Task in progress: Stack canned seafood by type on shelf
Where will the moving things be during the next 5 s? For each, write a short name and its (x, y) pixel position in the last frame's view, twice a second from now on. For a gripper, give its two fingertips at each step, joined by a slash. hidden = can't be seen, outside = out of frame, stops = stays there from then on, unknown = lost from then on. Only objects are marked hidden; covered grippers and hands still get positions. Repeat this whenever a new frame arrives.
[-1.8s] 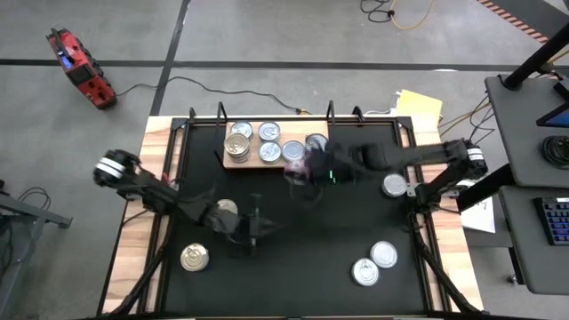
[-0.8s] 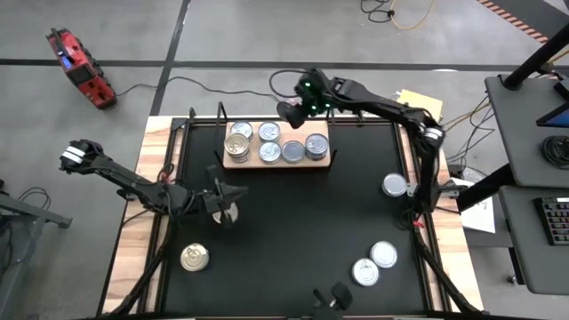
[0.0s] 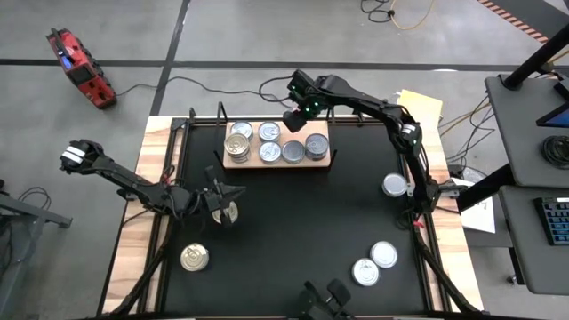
red-labelled can: (293, 119) (294, 122) (295, 125) (295, 127) (296, 128) (295, 129) (294, 129) (295, 128) (296, 127) (287, 132) (282, 168)
left gripper: (246, 188)/(245, 190) (246, 187)/(245, 189) (248, 193)/(247, 195) (248, 194)/(247, 196) (248, 194)/(247, 196) (248, 194)/(247, 196) (248, 194)/(247, 196) (248, 194)/(247, 196) (248, 194)/(247, 196) (248, 194)/(247, 196) (250, 205)/(249, 208)
right gripper: (291, 117)/(295, 125) (293, 120)/(297, 128) (293, 123)/(297, 131) (293, 124)/(297, 132) (293, 124)/(298, 132) (292, 125)/(297, 133) (292, 125)/(296, 133) (292, 125)/(297, 133) (293, 123)/(298, 131) (289, 127)/(287, 138) (286, 162)/(284, 175)

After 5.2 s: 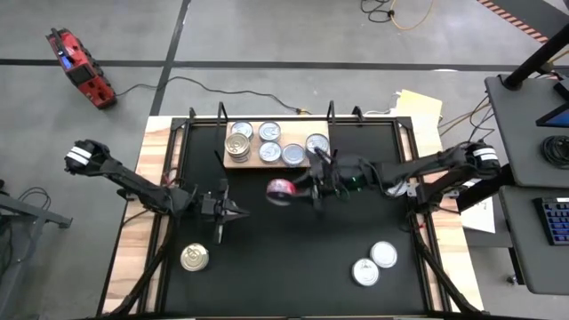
red-labelled can: (281, 191) (284, 197) (286, 204) (289, 210) (288, 206) (287, 205) (288, 207) (276, 188) (265, 191) (267, 193) (267, 196)
left gripper: (251, 212)/(250, 215) (257, 209)/(256, 218) (263, 207)/(263, 220) (269, 204)/(269, 223) (272, 197)/(273, 216) (284, 199)/(284, 218) (286, 202)/(286, 214) (271, 182)/(271, 193) (263, 187)/(260, 190) (265, 188)/(262, 192) (266, 191)/(263, 195)
right gripper: (286, 184)/(285, 198) (290, 190)/(289, 204) (293, 196)/(293, 210) (296, 203)/(296, 216) (296, 201)/(296, 213) (295, 200)/(295, 213) (295, 201)/(295, 214) (300, 192)/(303, 213) (309, 222)/(311, 228) (288, 203)/(293, 211) (267, 196)/(271, 202)

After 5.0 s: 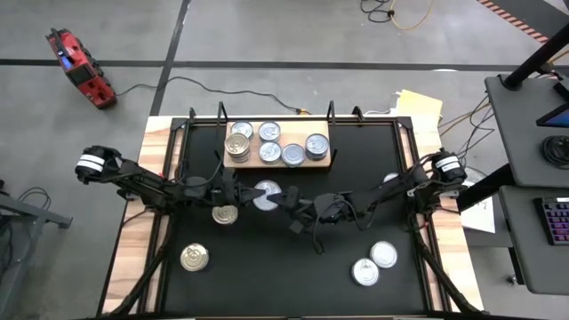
red-labelled can: (267, 196) (269, 192) (277, 172) (284, 146) (289, 134) hidden hidden hidden hidden hidden hidden
left gripper: (266, 191)/(263, 195) (265, 191)/(262, 195) (263, 181)/(259, 193) (250, 164)/(252, 186) (232, 150)/(241, 171) stops
right gripper: (267, 196)/(271, 202) (268, 194)/(272, 199) (275, 172)/(279, 178) (285, 144)/(285, 153) (294, 127)/(288, 140) (297, 125)/(291, 139) stops

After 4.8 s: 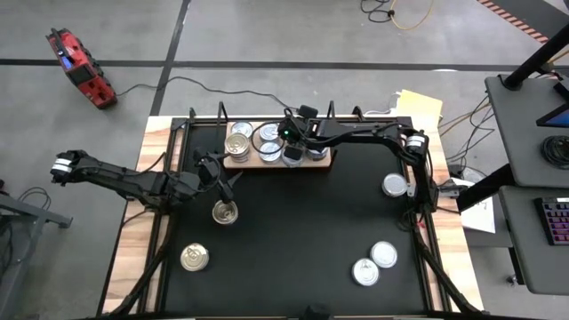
left gripper: (230, 154)/(244, 172) (230, 154)/(244, 172) (230, 154)/(244, 172) (230, 154)/(244, 172) (230, 154)/(244, 172) (230, 154)/(244, 172) (230, 154)/(244, 172) (232, 156)/(245, 174) (244, 169)/(253, 187) (269, 184)/(270, 204) (278, 180)/(281, 198)
right gripper: (298, 124)/(291, 139) (298, 124)/(291, 139) (298, 124)/(291, 139) (298, 124)/(290, 139) (298, 124)/(290, 139) (299, 124)/(290, 138) (301, 124)/(289, 137) (293, 125)/(295, 138) (296, 134)/(305, 152) (314, 157)/(317, 163) (325, 164)/(326, 167)

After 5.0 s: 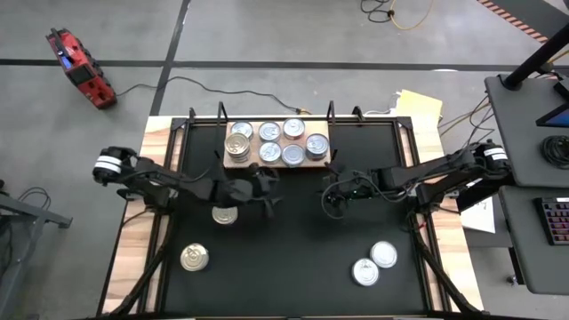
left gripper: (278, 180)/(281, 198) (286, 171)/(289, 180) (290, 166)/(292, 171) (291, 164)/(293, 167) (291, 163)/(293, 166) (290, 167)/(291, 170) (287, 173)/(288, 176) (286, 177)/(287, 179) (286, 180)/(287, 182) (284, 184)/(284, 187) (277, 190)/(277, 192)
right gripper: (325, 164)/(326, 167) (325, 165)/(327, 168) (325, 165)/(327, 168) (325, 165)/(327, 168) (325, 165)/(327, 168) (325, 165)/(327, 168) (324, 165)/(326, 168) (324, 165)/(325, 167) (324, 170)/(326, 173) (326, 179)/(328, 183) (341, 208)/(340, 218)

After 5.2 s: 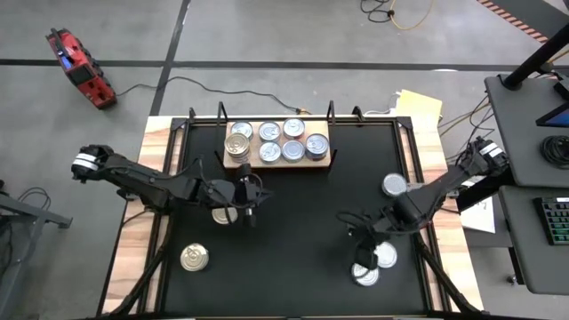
silver pull-tab can: (365, 272) (365, 272) (360, 270) (347, 261) (341, 253) (334, 251) (330, 250) stops
left gripper: (273, 192)/(273, 195) (270, 216)/(270, 219) (268, 227)/(268, 229) (266, 238)/(266, 241) (272, 243)/(272, 246) (274, 246)/(274, 248) (281, 248)/(281, 250) (293, 249)/(293, 251) (305, 250)/(304, 254) (308, 255)/(306, 259) (309, 254)/(308, 259)
right gripper: (350, 225)/(349, 239) (365, 255)/(358, 275) (362, 257)/(354, 279) (350, 250)/(342, 271) (345, 241)/(338, 264) (338, 239)/(333, 262) (337, 236)/(333, 259) (345, 231)/(340, 254) (354, 235)/(345, 258) (353, 239)/(345, 260) (349, 238)/(342, 258)

